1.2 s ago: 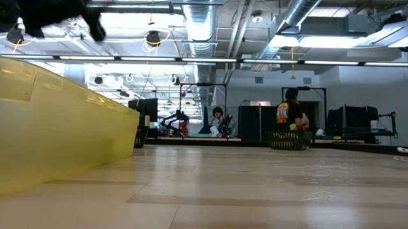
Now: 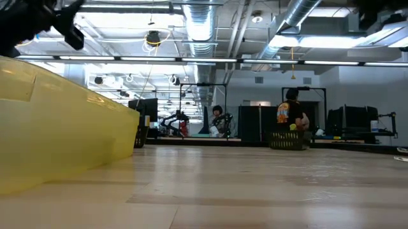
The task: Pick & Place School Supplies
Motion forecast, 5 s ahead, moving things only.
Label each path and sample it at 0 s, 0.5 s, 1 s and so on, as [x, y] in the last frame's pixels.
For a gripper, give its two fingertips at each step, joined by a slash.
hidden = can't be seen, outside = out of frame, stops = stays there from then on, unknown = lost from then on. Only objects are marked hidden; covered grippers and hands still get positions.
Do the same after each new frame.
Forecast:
robot's left gripper: outside [93, 12]/[84, 1] [108, 62]/[105, 54] [113, 95]/[113, 91] [119, 78]/[120, 74] [119, 54]/[119, 50] outside outside outside outside outside
robot's right gripper: outside [330, 21]/[324, 31] [327, 65]/[322, 73] [326, 75]/[322, 84] [327, 76]/[323, 86] [329, 74]/[323, 84] [328, 73]/[323, 83] [326, 70]/[323, 85] [326, 70]/[323, 85] [317, 64]/[314, 79] [314, 59]/[310, 74]

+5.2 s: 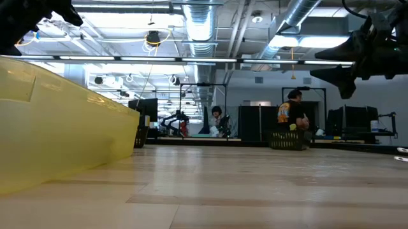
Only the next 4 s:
robot's left gripper: outside [98, 14]/[89, 6] [91, 38]/[80, 29] [79, 30]/[64, 20] [43, 7]/outside [44, 4]/outside [47, 15]/[24, 1] [50, 27]/[27, 13] [50, 33]/[29, 20]

